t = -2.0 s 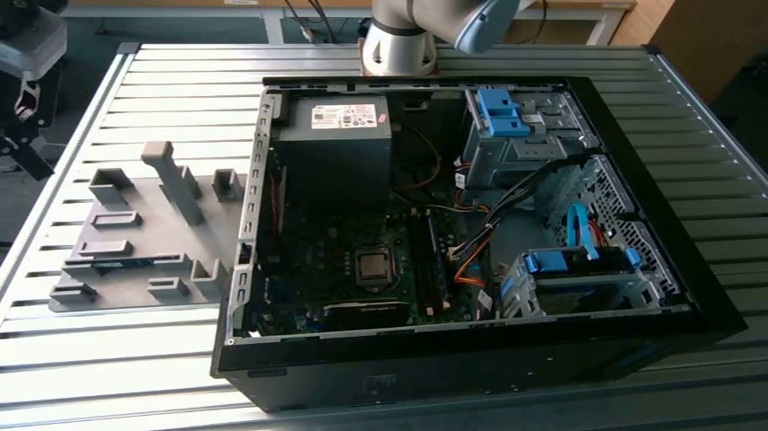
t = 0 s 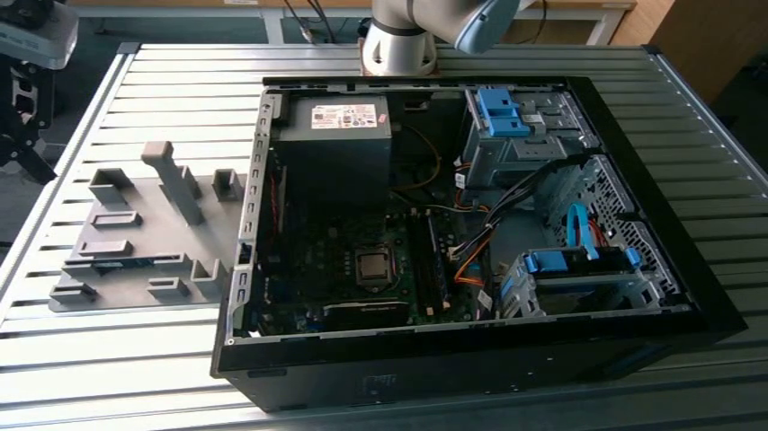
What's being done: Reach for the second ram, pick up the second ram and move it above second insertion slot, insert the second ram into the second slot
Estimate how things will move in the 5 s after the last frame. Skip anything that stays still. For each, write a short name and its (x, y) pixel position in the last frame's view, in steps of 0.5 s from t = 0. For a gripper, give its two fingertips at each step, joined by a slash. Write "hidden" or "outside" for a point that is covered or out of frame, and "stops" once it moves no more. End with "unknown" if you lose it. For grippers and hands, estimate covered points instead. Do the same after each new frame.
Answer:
gripper: (46, 190)/(45, 191) (46, 190)/(45, 191) (45, 191)/(45, 192) (45, 192)/(44, 193) (45, 192)/(44, 193) (52, 185)/(39, 202) (58, 186)/(39, 213) (62, 191)/(46, 219) (67, 196)/(51, 223) (72, 199)/(57, 226) (75, 204)/(62, 230)

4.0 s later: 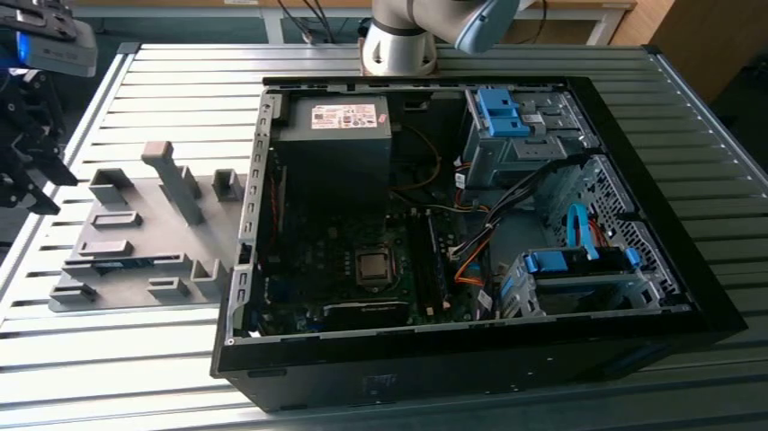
gripper: (67, 196)/(51, 223) (72, 199)/(57, 226) (75, 204)/(62, 230) (80, 209)/(68, 235) (84, 208)/(69, 240) (85, 208)/(69, 240) (86, 206)/(71, 238) (87, 209)/(72, 241) (90, 214)/(76, 245) (94, 219)/(81, 250) (97, 221)/(83, 252)

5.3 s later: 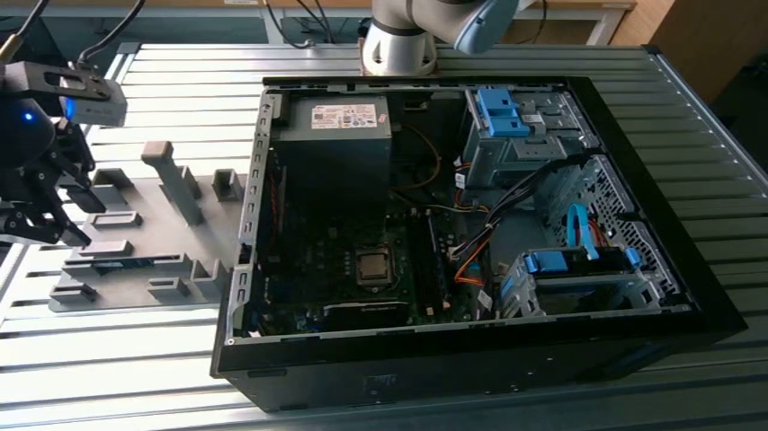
gripper: (97, 221)/(83, 252) (98, 223)/(84, 253) (100, 227)/(86, 257) (103, 231)/(90, 261) (107, 235)/(94, 265) (107, 236)/(95, 265) (108, 237)/(97, 266) (111, 243)/(101, 266) stops

